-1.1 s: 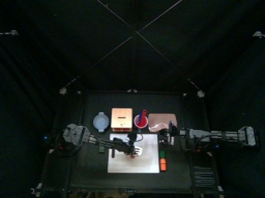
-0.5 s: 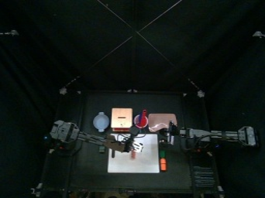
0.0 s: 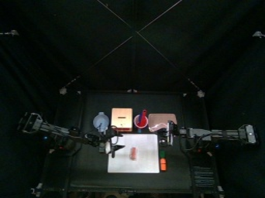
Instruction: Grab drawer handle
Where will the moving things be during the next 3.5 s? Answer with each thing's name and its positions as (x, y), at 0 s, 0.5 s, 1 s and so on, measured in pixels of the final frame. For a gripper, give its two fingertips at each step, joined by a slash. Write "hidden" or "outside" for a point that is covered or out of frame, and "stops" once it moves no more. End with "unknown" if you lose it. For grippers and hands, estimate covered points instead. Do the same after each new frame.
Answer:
robot's left gripper: (122, 136)/(123, 146) (114, 135)/(113, 146) (114, 131)/(114, 141) (116, 135)/(118, 141) (117, 130)/(120, 131) (120, 134)/(123, 135) (120, 131)/(124, 132) (121, 130)/(125, 130)
robot's right gripper: (155, 134)/(155, 134) (155, 134)/(155, 134) (152, 131)/(152, 130) (130, 121)/(130, 121) (118, 119)/(118, 119) stops

